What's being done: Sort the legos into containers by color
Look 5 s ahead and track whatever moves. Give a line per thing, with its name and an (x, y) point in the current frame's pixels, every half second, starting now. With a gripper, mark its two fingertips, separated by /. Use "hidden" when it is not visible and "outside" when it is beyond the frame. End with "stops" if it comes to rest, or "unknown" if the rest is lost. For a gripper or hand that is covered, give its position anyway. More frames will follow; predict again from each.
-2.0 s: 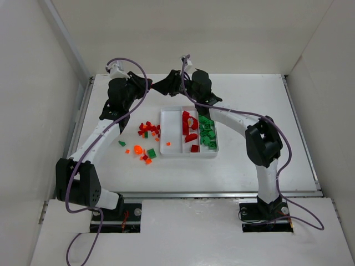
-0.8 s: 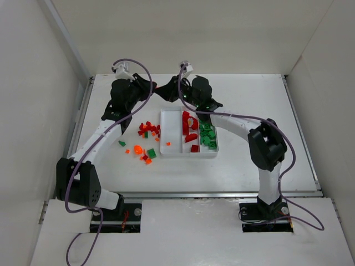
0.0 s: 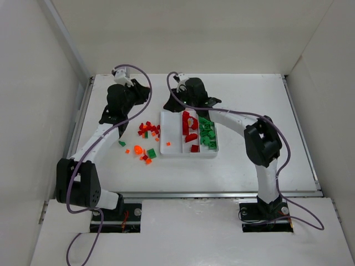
small orange lego plate: (149, 88) (160, 106) hidden hidden (168, 118) hidden hidden hidden hidden hidden (169, 117)
small orange lego plate: hidden (159, 106) hidden hidden (166, 118) hidden hidden hidden hidden hidden hidden
robot's left gripper: (146, 88)/(149, 88) (159, 106)/(161, 108) (170, 127)/(171, 130) (167, 117)/(168, 120) (168, 116)/(169, 119) (168, 116)/(169, 119) (169, 114)/(170, 117) (168, 113)/(169, 116) (167, 111)/(170, 119) (162, 110)/(165, 116) (167, 112)/(169, 122)
robot's right gripper: (164, 107)/(166, 107) (168, 122)/(178, 118) (186, 105)/(197, 103) (173, 115)/(180, 109) (167, 121)/(172, 116) (166, 120)/(170, 116) (166, 117)/(169, 116) (168, 115)/(168, 115) (168, 115)/(169, 114) (171, 116)/(171, 115) (171, 116)/(171, 116)

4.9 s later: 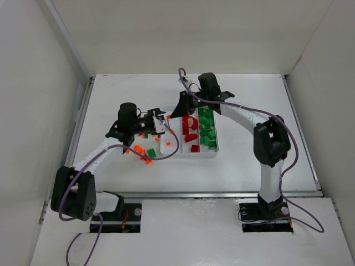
small orange lego plate: (169, 117) (170, 116) (170, 116) (174, 116) hidden (165, 140) hidden (165, 141) stops
robot's left gripper: (166, 113)/(168, 123) (169, 114)/(170, 121) (169, 116)/(170, 119) (163, 115)/(164, 118) (158, 118)/(159, 121) (161, 120)/(162, 123) (169, 124)/(171, 139) (138, 108)/(151, 118) (109, 126)/(124, 131) (113, 132)/(122, 137) (118, 129)/(120, 130)
robot's right gripper: (171, 116)/(171, 116) (171, 117)/(171, 116) (171, 117)/(171, 116) (179, 112)/(180, 112) (171, 112)/(172, 112) (171, 120)/(178, 118) (181, 112)/(189, 110) (180, 111)/(188, 109) (176, 108)/(184, 104) stops

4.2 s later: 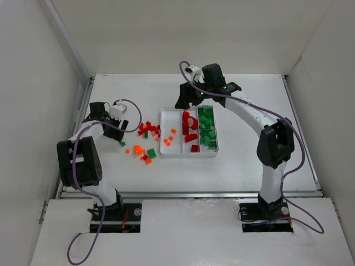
robot's left gripper: (110, 131)/(122, 137) (115, 129)/(121, 133) (119, 129)/(121, 130) (156, 111)/(157, 113) (168, 116)/(174, 125) (159, 109)/(170, 121) (86, 106)/(108, 109) (63, 134)/(86, 127) (64, 136)/(87, 126) stops
robot's right gripper: (175, 107)/(184, 102) (176, 108)/(185, 103) (176, 109)/(185, 105) (179, 111)/(189, 106) (186, 105)/(197, 102) (187, 103)/(199, 99) (167, 88)/(182, 75) (139, 125)/(149, 110) (134, 149)/(143, 138) (134, 155)/(144, 145) (135, 152)/(135, 152)

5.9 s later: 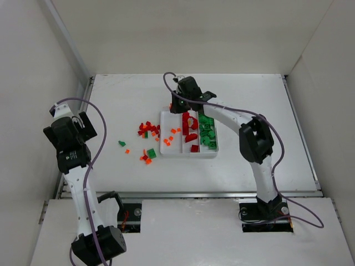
round orange lego: (172, 107) (169, 122) (167, 131) stops
small orange square lego: (128, 151) (128, 151) (128, 151) hidden (128, 151) hidden hidden hidden hidden hidden (172, 136)
robot's left gripper: (62, 138)/(86, 127) (72, 133)/(94, 128) (106, 123)/(110, 142) (133, 140)/(128, 154) (132, 146)/(127, 158) (129, 145)/(126, 152) (130, 147)/(127, 154) (129, 149)/(128, 151) (151, 117)/(151, 120) (170, 123)/(168, 135) (118, 103)/(134, 118)
robot's right gripper: (170, 111)/(172, 111) (163, 122)/(176, 118) (174, 106)/(188, 101) (187, 105)/(201, 102) (191, 101)/(205, 99) (190, 100)/(204, 98) (190, 100)/(204, 98) (192, 101)/(206, 100) (196, 100)/(210, 100) (201, 100)/(215, 99) (182, 101)/(199, 94)

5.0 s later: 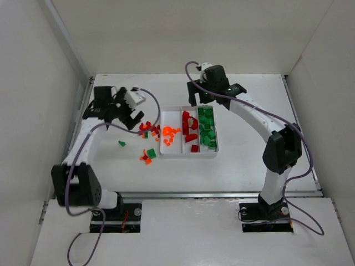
small green lego: (122, 144) (122, 144) hidden hidden hidden hidden hidden hidden hidden (205, 118) (205, 118)
robot's left gripper: (127, 104)/(140, 120) (75, 136)/(96, 128) (53, 149)/(72, 133) (56, 147)/(75, 132) (54, 148)/(74, 133) (53, 149)/(71, 134) (49, 150)/(68, 133) (52, 149)/(72, 132) (53, 149)/(73, 133) stops
robot's right gripper: (190, 101)/(206, 96) (139, 124)/(151, 112) (118, 155)/(130, 145) (118, 146)/(127, 140) (119, 144)/(121, 143) (132, 140)/(134, 138) (202, 116)/(205, 116) (206, 124)/(215, 123) (176, 127)/(186, 121) (152, 154)/(158, 145) (149, 156)/(155, 148)

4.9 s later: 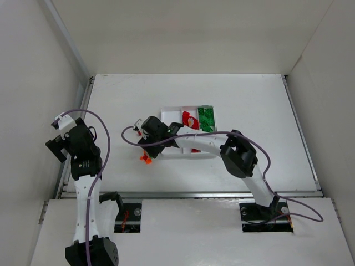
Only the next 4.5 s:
green square lego: (151, 154) (152, 155) hidden hidden hidden (210, 120) stops
robot's left gripper: (55, 148)/(75, 133) (56, 148)/(76, 133) (57, 147)/(77, 133) (70, 140)/(93, 132) (78, 126)/(102, 126) (122, 131)/(126, 147) (142, 140)/(138, 151) (147, 149)/(143, 155) (147, 154)/(144, 158) (147, 154)/(145, 156)
robot's right gripper: (150, 155)/(157, 147) (148, 157)/(155, 149) (151, 154)/(155, 150) (195, 107)/(201, 107) (206, 121)/(212, 121) (200, 117)/(216, 114) (198, 110)/(214, 107) (204, 108)/(220, 105) stops

